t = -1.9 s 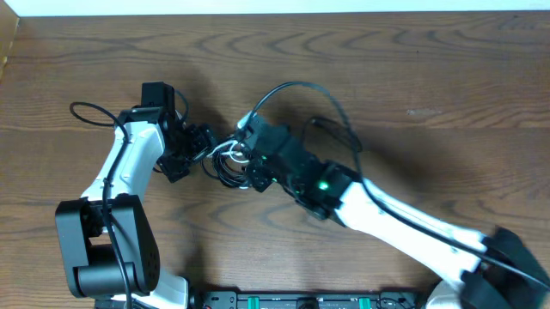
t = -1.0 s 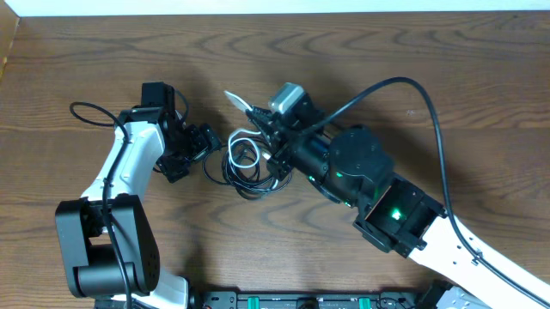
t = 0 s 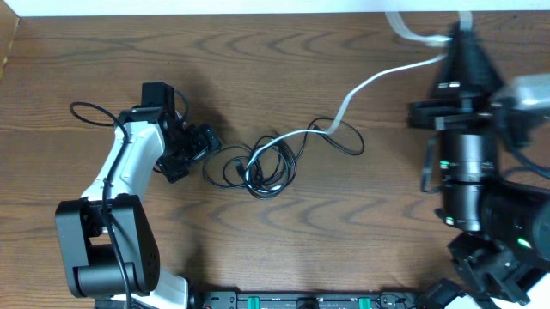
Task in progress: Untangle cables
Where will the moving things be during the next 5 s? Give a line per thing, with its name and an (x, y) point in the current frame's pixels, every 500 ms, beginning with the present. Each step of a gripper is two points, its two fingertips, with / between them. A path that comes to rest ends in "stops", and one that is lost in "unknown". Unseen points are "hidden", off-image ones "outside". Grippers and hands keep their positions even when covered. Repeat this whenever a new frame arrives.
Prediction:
white cable: (361, 88) (418, 104) (471, 121) (494, 161) (506, 145) (518, 114) (513, 117) (508, 127) stops
long black cable: (288, 159) (288, 160) (279, 160) (273, 158) stops
robot's left gripper: (189, 170)/(218, 148) (189, 170)/(218, 148) (189, 170)/(218, 148) (189, 170)/(218, 148) (189, 170)/(218, 148) (189, 170)/(218, 148) (189, 170)/(218, 148) (189, 170)/(218, 148) (189, 170)/(218, 148) (196, 164)/(211, 154) (210, 157)/(212, 156)
robot's right gripper: (462, 27)/(462, 27) outside outside outside outside outside outside (527, 112)/(543, 125) (513, 106)/(540, 128) (451, 116)/(464, 125) (378, 135)/(391, 139)

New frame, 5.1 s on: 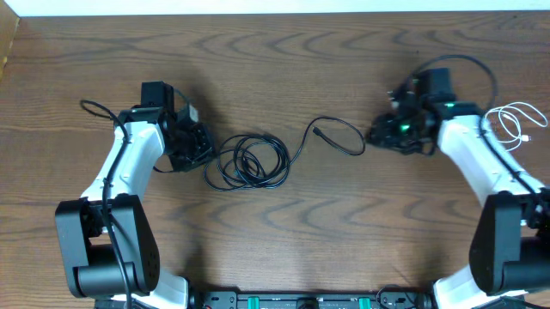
long black cable: (272, 157) (272, 157) (272, 157) (272, 157) (272, 157) (272, 157) (272, 157) (271, 157) (264, 151) (251, 137) (288, 128)
short black cable: (244, 163) (244, 163) (244, 163) (244, 163) (244, 163) (244, 163) (244, 163) (242, 163) (229, 161) (207, 154) (213, 153)
robot's left gripper: (216, 155)/(219, 154) (227, 155)/(241, 149) (226, 157)/(245, 152) (223, 157)/(242, 151) (225, 157)/(240, 152) (228, 157)/(244, 153) (229, 157)/(245, 154) (238, 155)/(240, 155) (211, 158)/(212, 158) (189, 162)/(191, 162) (185, 165)/(188, 163)
robot's right gripper: (363, 138)/(379, 142) (314, 148)/(331, 148) (292, 147)/(309, 149) (288, 146)/(300, 149) (289, 147)/(295, 149) (289, 144)/(293, 146) (286, 146)/(289, 148) (288, 146)/(288, 146) (294, 138)/(294, 138) (327, 82)/(327, 82) (411, 24)/(411, 24)

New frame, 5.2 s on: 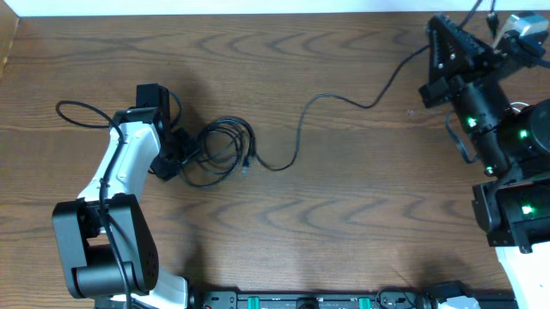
long black cable: (302, 124) (314, 137) (302, 149) (301, 152) (299, 149) (299, 149) (299, 149) (299, 149) (300, 144) (301, 138) (303, 133)
short black cable: (218, 153) (223, 153) (223, 153) (223, 153) (223, 153) (223, 153) (223, 153) (223, 153) (229, 153) (236, 154) (245, 155)
robot's right gripper: (435, 23)/(435, 23) (449, 60)/(449, 60) (414, 112)/(414, 112) (393, 128)/(413, 134) (377, 116)/(412, 125) (314, 113)/(344, 107) (243, 125)/(270, 122) (222, 128)/(236, 129) (226, 128)/(226, 128) (224, 116)/(224, 116) (238, 98)/(238, 98)

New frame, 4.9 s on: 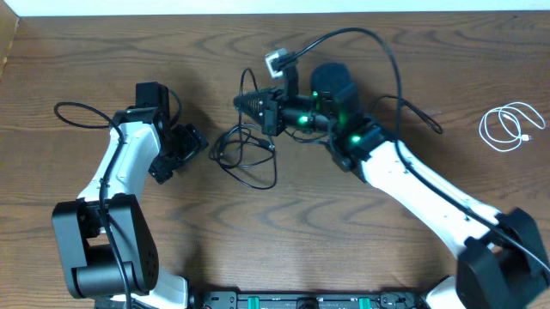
long black cable: (302, 133) (307, 130) (309, 129) (309, 129) (307, 125) (314, 118) (334, 110) (345, 123) stops
short black cable: (242, 154) (257, 155) (267, 156) (269, 156) (245, 154) (217, 152) (214, 145) (244, 136) stops
robot's left gripper: (172, 172)/(200, 149) (172, 172)/(200, 149) (203, 160)/(229, 140) (229, 163)/(251, 148) (239, 167)/(240, 166) (200, 169)/(202, 166) (185, 182)/(194, 165) (193, 171)/(199, 160) (218, 142)/(229, 134) (222, 139)/(237, 134) (225, 140)/(226, 140)
robot's right gripper: (236, 102)/(236, 102) (245, 94)/(245, 94) (253, 90)/(253, 90) (253, 90)/(253, 90) (257, 91)/(257, 91) (299, 82)/(299, 82) (365, 63)/(365, 63) (375, 76)/(375, 76) (375, 77)/(375, 77) (375, 79)/(375, 79) (374, 82)/(374, 82)

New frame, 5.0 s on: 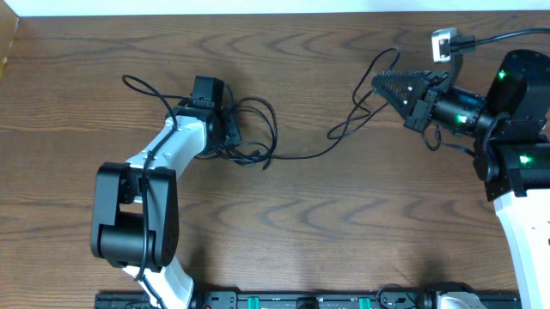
long black cable: (345, 124) (352, 126) (358, 131) (352, 139) (338, 145) (335, 150) (332, 155) (334, 157) stops
short black cable: (244, 136) (190, 156) (159, 168) (158, 167) (158, 165) (165, 162) (172, 159) (176, 159) (188, 168) (194, 173) (194, 173)
robot's left gripper: (225, 140)/(226, 140) (128, 161)/(130, 160) (125, 185)/(126, 184) (121, 186)/(121, 185) (127, 179)/(127, 177) (139, 163)/(139, 162) (173, 138)/(174, 137) (179, 134)/(180, 134) (204, 153)/(205, 152) (213, 167)/(215, 166) (198, 152)/(199, 151)
robot's right gripper: (374, 82)/(374, 82) (397, 98)/(397, 98) (467, 112)/(467, 112) (473, 127)/(473, 127) (400, 118)/(423, 124) (372, 146)/(405, 160) (373, 130)/(406, 144) (362, 110)/(388, 121) (310, 109)/(334, 111) (275, 121)/(294, 117) (245, 174)/(260, 166)

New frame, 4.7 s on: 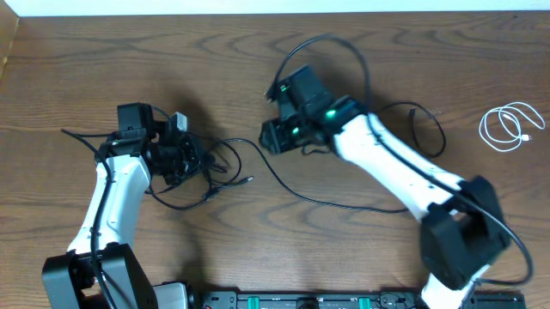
long black cable: (335, 158) (335, 158) (335, 158) (335, 158) (339, 158) (357, 157) (375, 156) (385, 158) (390, 160) stops
short black cable: (194, 173) (194, 173) (194, 173) (194, 173) (193, 171) (189, 164) (185, 157) (179, 151) (173, 147) stops
robot's left gripper: (211, 158)/(212, 157) (194, 152)/(195, 151) (185, 155)/(186, 154) (186, 155)/(187, 154) (186, 154)/(187, 153) (186, 154)/(187, 153) (168, 166)/(169, 165) (141, 179)/(141, 177) (167, 162)/(168, 160) stops
robot's right gripper: (259, 144)/(277, 139) (237, 191)/(250, 182) (216, 225)/(228, 215) (229, 147)/(243, 138) (234, 138)/(247, 127) (263, 136)/(263, 136) (323, 122)/(323, 122) (346, 119)/(346, 119) (331, 137)/(364, 133) (338, 151)/(376, 146) (355, 144)/(396, 140)

